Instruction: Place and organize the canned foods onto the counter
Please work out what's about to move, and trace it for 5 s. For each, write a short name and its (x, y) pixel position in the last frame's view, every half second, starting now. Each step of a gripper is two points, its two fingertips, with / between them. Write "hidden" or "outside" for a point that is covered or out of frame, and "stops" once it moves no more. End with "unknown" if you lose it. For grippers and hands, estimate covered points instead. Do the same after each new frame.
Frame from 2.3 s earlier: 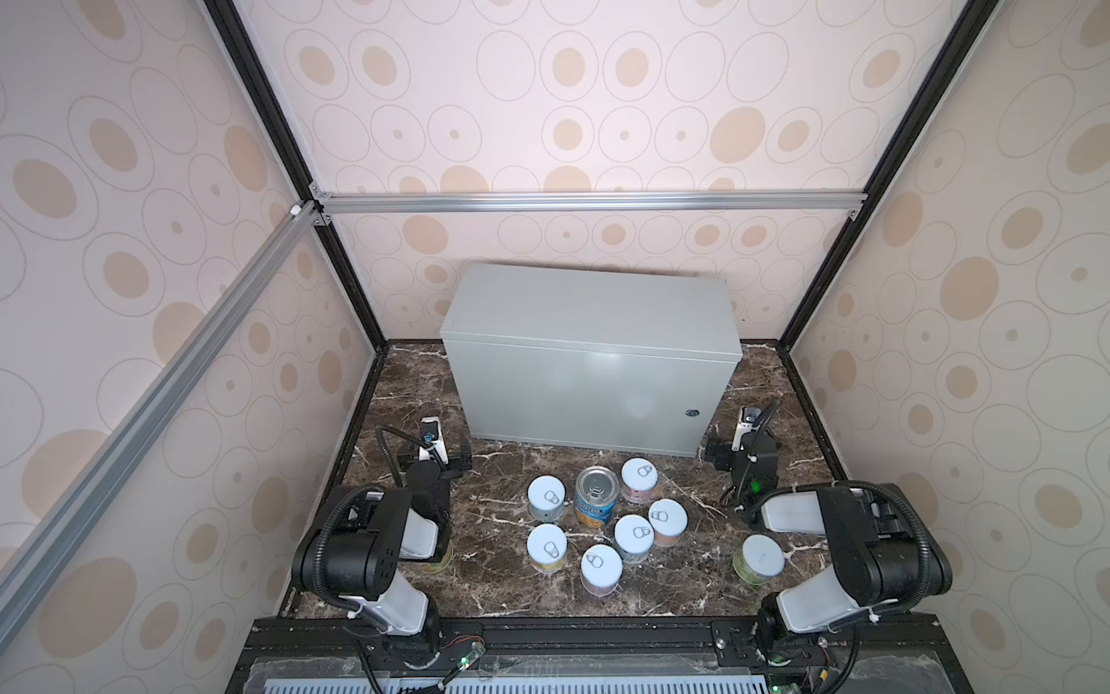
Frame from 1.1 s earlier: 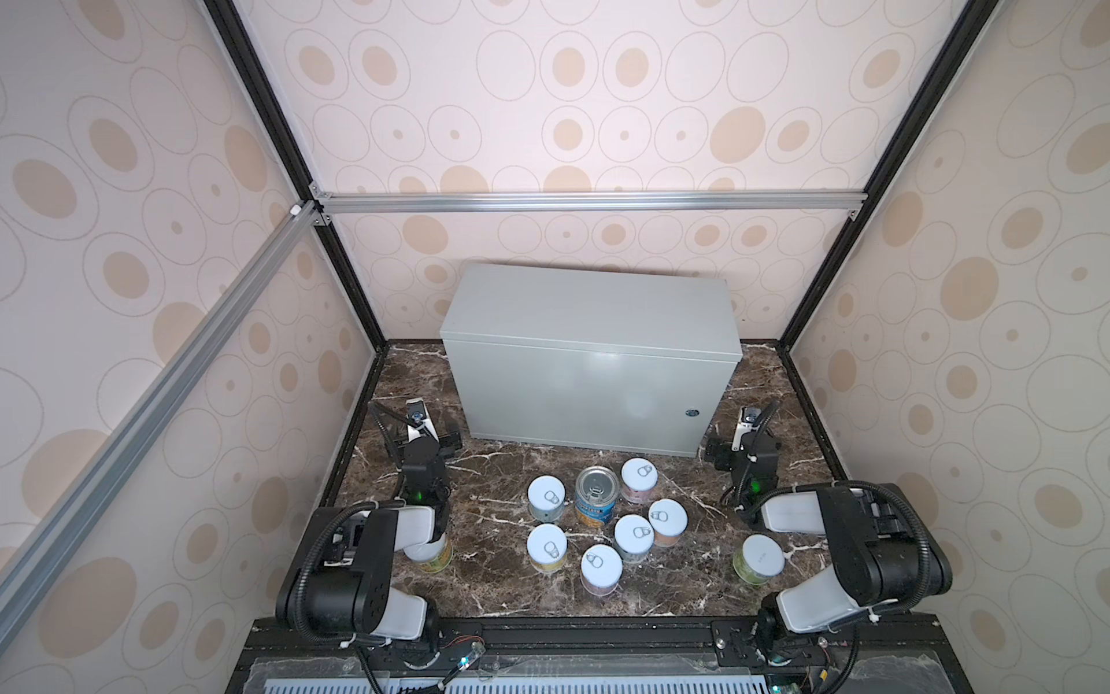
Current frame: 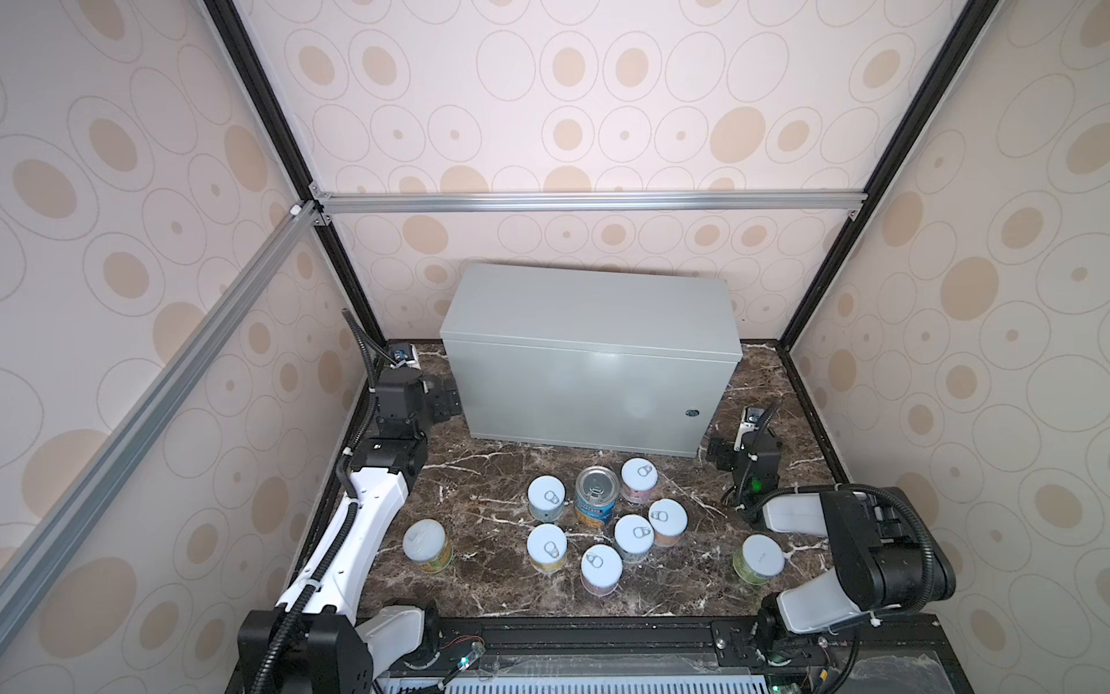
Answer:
light blue can: (546, 500) (546, 500) (546, 500) (546, 500) (546, 500) (546, 500) (544, 500) (541, 500) (539, 500) (536, 499) (539, 465)
left gripper: (409, 376)/(454, 376) (463, 403)/(499, 407) (504, 423)/(532, 433) (530, 450)/(556, 467) (541, 475)/(569, 493) (539, 483)/(570, 500) (529, 486)/(565, 502) (521, 489)/(560, 504) (518, 489)/(558, 504) (515, 488)/(555, 502) (520, 456)/(560, 469)
right gripper: (713, 434)/(761, 437) (718, 433)/(765, 436) (737, 426)/(782, 430) (758, 439)/(801, 443) (757, 459)/(800, 459) (739, 468)/(780, 460) (718, 470)/(756, 459) (704, 468)/(742, 455) (696, 467)/(734, 451) (686, 470)/(720, 449) (671, 450)/(706, 430)

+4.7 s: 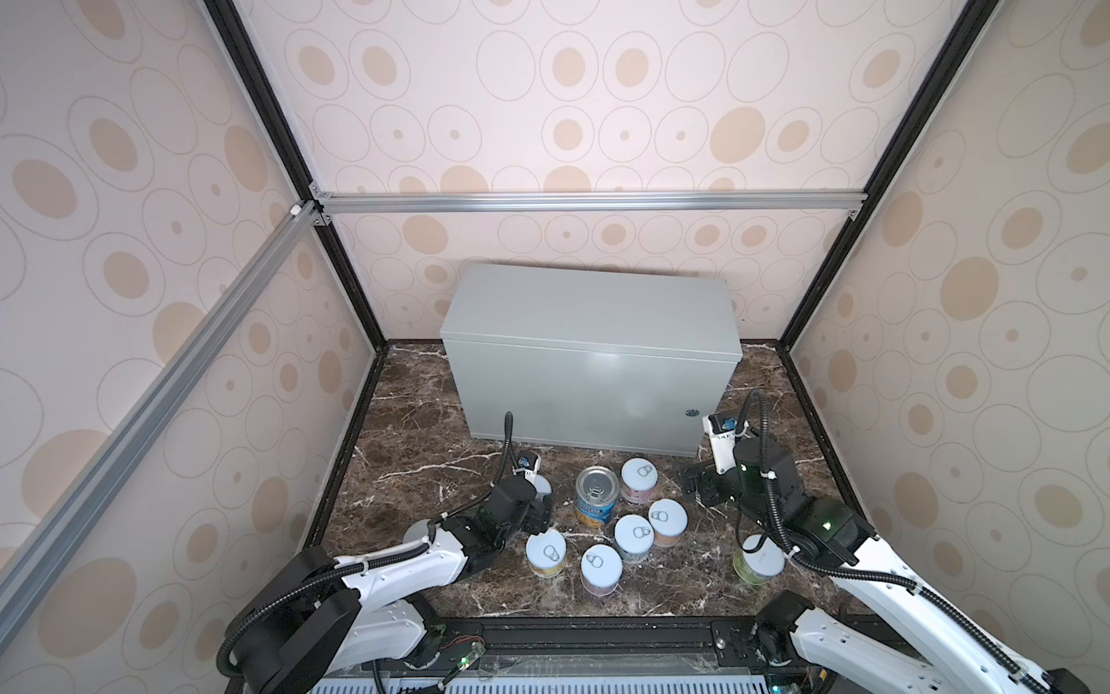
light blue can: (534, 498) (543, 443) (549, 363) (538, 288) (510, 280) (510, 275) (511, 277) (512, 279) (511, 279) (507, 274) (497, 267)
left gripper: (513, 488)/(553, 501) (525, 434)/(564, 448) (533, 355)/(573, 368) (522, 279)/(563, 289) (492, 271)/(532, 279) (491, 268)/(531, 274) (491, 282)/(531, 290) (491, 289)/(531, 298) (491, 282)/(532, 289) (488, 272)/(528, 279) (478, 267)/(519, 273)
right gripper: (680, 474)/(711, 449) (665, 434)/(702, 417) (654, 400)/(696, 386) (649, 393)/(690, 378) (648, 413)/(690, 392) (645, 429)/(687, 398) (645, 431)/(687, 398) (645, 434)/(686, 401) (643, 438)/(685, 405) stops

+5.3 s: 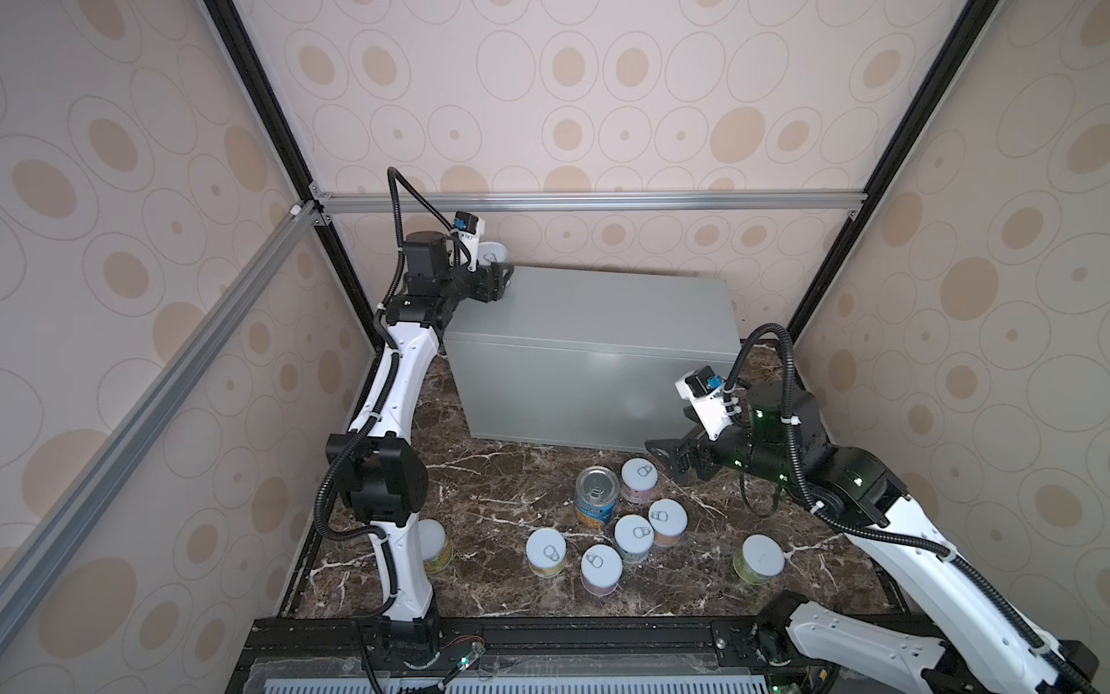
pink can: (600, 571) (600, 571) (600, 571) (600, 571) (600, 571) (600, 571) (600, 571) (600, 571) (606, 569) (612, 567) (617, 510)
left gripper: (472, 264)/(513, 269) (470, 263)/(511, 268) (467, 261)/(508, 266) (461, 255)/(501, 260) (433, 297)/(475, 301) (437, 351)/(474, 357) (444, 355)/(486, 363) (446, 350)/(487, 359) (446, 350)/(487, 359) (446, 350)/(487, 359) (488, 369)/(524, 392)
right gripper: (645, 444)/(683, 409) (645, 446)/(682, 411) (646, 446)/(683, 410) (647, 439)/(687, 404) (646, 488)/(680, 455) (604, 577)/(617, 542) (587, 592)/(589, 554) (590, 585)/(588, 548) (595, 584)/(593, 547) (600, 583)/(598, 547) (605, 521)/(615, 487)

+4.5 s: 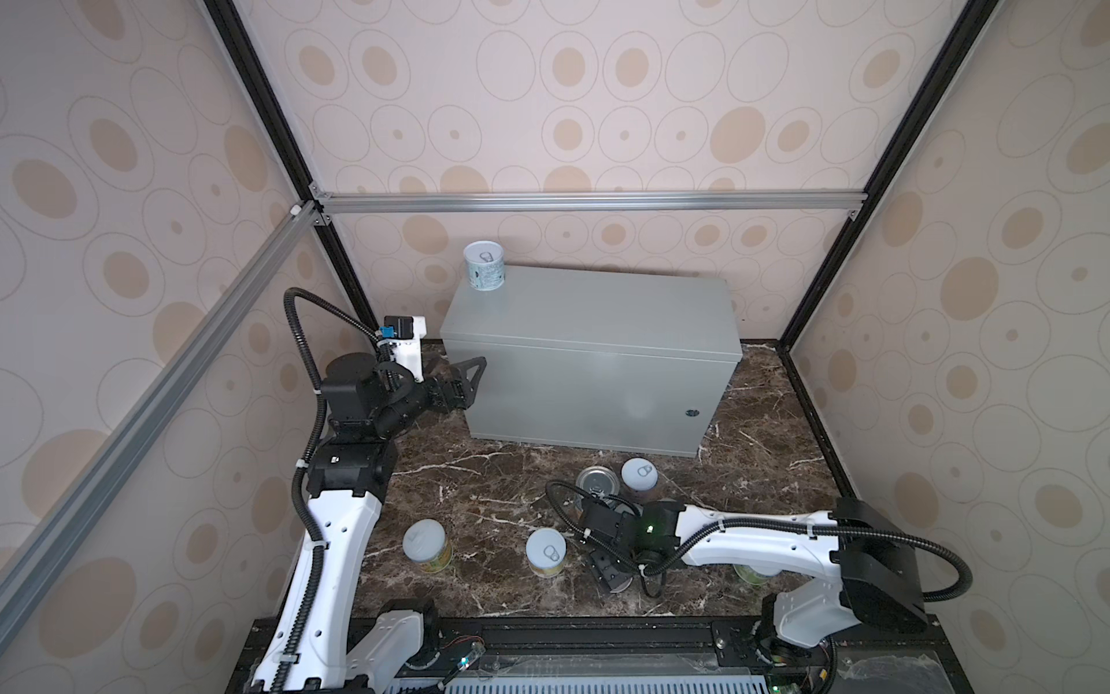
pink can: (612, 567) (617, 510) (625, 460) (628, 452) (617, 446) (608, 438) (602, 431) (587, 402) (527, 338) (488, 315) (483, 312)
left gripper: (446, 350)/(487, 359) (488, 369)/(524, 392) (532, 393)/(553, 435) (573, 415)/(575, 474) (599, 418)/(608, 472) (605, 415)/(619, 462) (600, 409)/(617, 453) (572, 381)/(601, 426) (507, 325)/(548, 353) (469, 313)/(512, 325) (463, 310)/(507, 321)
right gripper: (600, 583)/(598, 547) (605, 521)/(615, 487) (613, 466)/(633, 434) (615, 457)/(636, 425) (606, 452)/(627, 420) (600, 445)/(621, 414) (601, 431)/(624, 403) (642, 402)/(686, 370) (643, 425)/(684, 387) (637, 439)/(667, 393) (638, 449)/(665, 397)

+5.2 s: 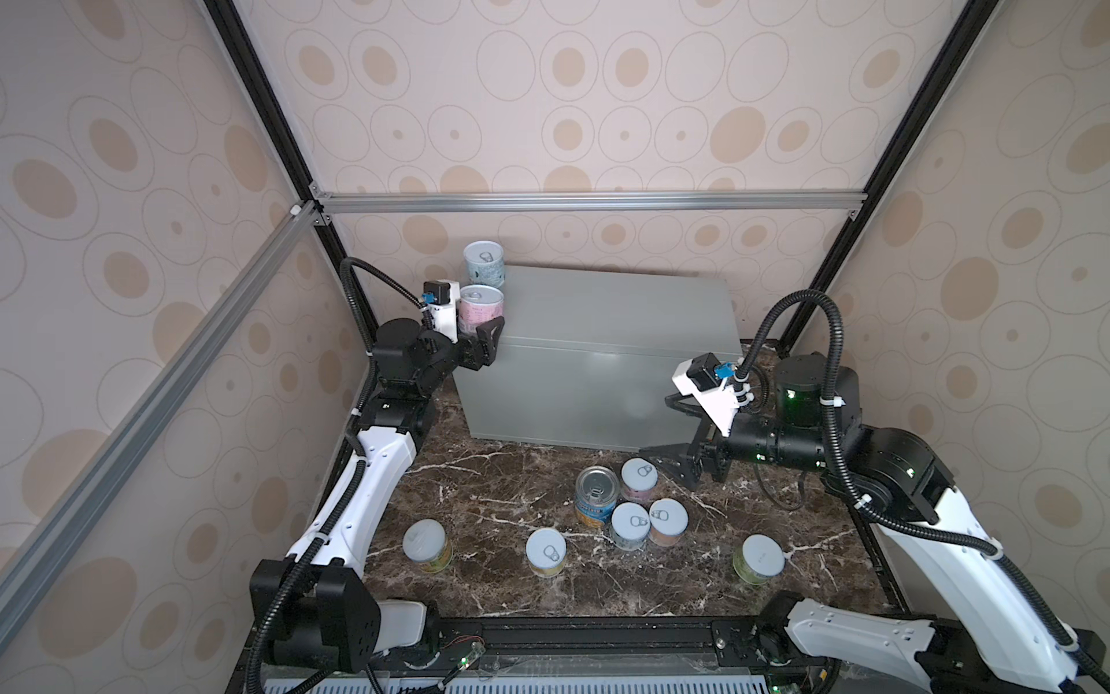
left gripper: (461, 309)/(505, 319) (457, 308)/(502, 316) (454, 304)/(499, 312) (451, 295)/(496, 302) (451, 295)/(496, 302) (451, 296)/(496, 304) (451, 299)/(496, 307) (452, 299)/(498, 307) (452, 300)/(501, 308) (437, 314)/(486, 321) (413, 338)/(456, 342)
right gripper: (638, 453)/(664, 399) (638, 453)/(664, 399) (636, 453)/(663, 399) (635, 453)/(661, 401) (633, 451)/(659, 401) (631, 451)/(657, 401) (630, 451)/(656, 401) (631, 451)/(657, 401) (631, 452)/(657, 401) (618, 461)/(644, 412) (597, 475)/(621, 427)

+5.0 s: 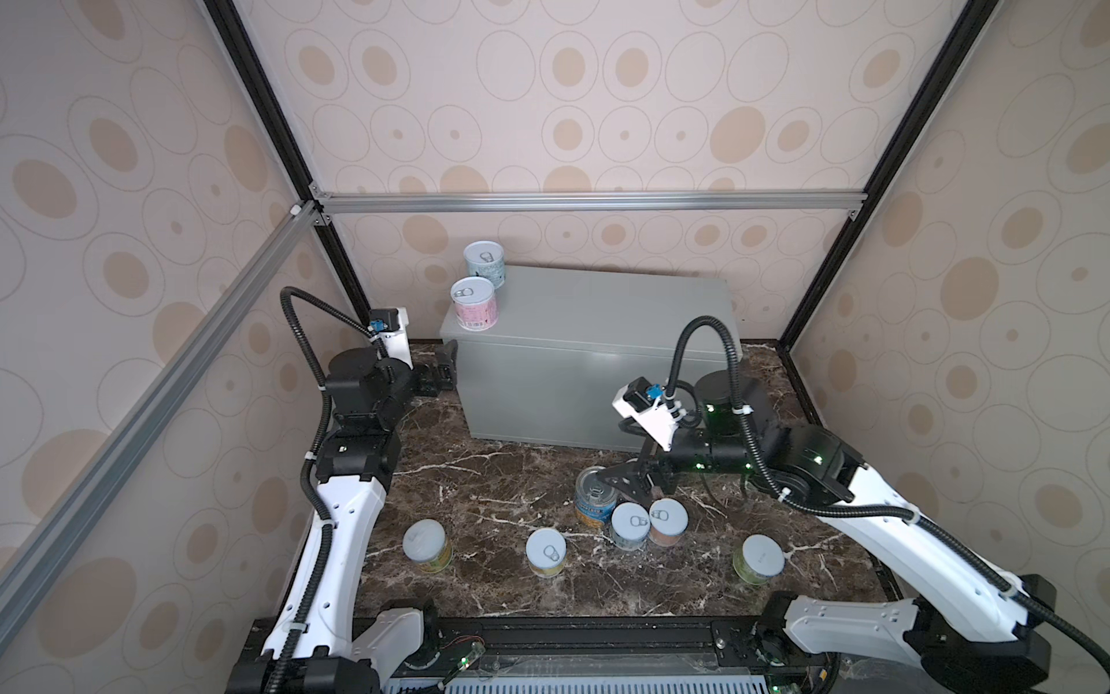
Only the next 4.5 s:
orange and green can with white plastic lid: (427, 547) (427, 547) (427, 547) (427, 544) (450, 503) (490, 436) (522, 375) (545, 324) (554, 306) (556, 304)
left gripper: (413, 338)/(456, 342) (369, 396)/(409, 402) (361, 404)/(401, 415) (360, 403)/(399, 413) (368, 396)/(408, 404) (384, 386)/(425, 392) (410, 375)/(452, 384) (451, 362)/(493, 381) (471, 352)/(512, 374) (464, 350)/(508, 370)
right gripper: (597, 475)/(621, 427) (514, 553)/(503, 506) (444, 571)/(446, 524) (420, 564)/(427, 523) (436, 518)/(450, 482) (472, 447)/(494, 415) (503, 382)/(529, 355) (525, 327)/(552, 307) (532, 301)/(565, 288) (535, 308)/(570, 292)

